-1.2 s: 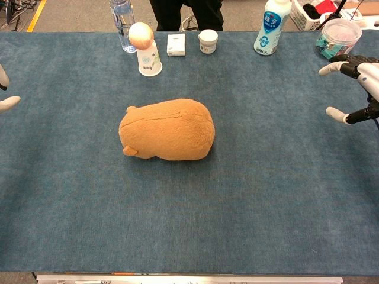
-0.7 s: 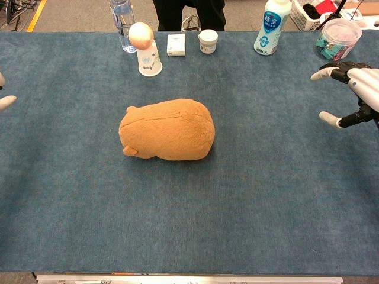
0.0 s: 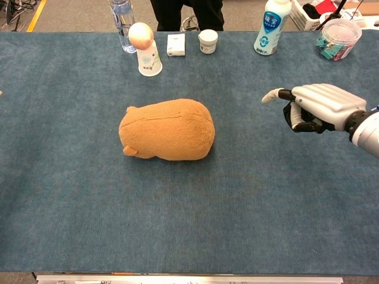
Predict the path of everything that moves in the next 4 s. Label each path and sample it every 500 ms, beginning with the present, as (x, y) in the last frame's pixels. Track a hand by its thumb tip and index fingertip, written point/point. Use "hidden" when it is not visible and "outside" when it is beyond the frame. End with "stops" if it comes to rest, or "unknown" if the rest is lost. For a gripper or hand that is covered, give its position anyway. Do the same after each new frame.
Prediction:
right robot hand: (293, 104)/(264, 101) (253, 114)/(225, 117) (240, 120)/(213, 124) (241, 115)/(215, 121) (247, 114)/(218, 122) (247, 116)/(218, 123) (273, 106)/(239, 113) (312, 89)/(285, 78) (325, 106)/(320, 48)

